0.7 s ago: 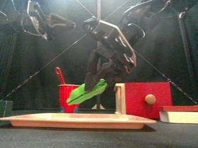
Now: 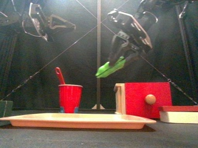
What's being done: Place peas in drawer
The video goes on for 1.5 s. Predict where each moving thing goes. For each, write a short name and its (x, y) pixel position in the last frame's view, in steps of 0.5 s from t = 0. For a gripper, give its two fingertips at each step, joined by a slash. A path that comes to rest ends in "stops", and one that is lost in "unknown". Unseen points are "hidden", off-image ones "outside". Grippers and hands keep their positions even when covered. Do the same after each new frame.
green toy pea pod: (110, 68) (125, 72) (140, 77) hidden
right gripper: (111, 66)/(119, 66) (123, 70)/(132, 70) (136, 73)/(145, 73) (138, 75)/(144, 77)

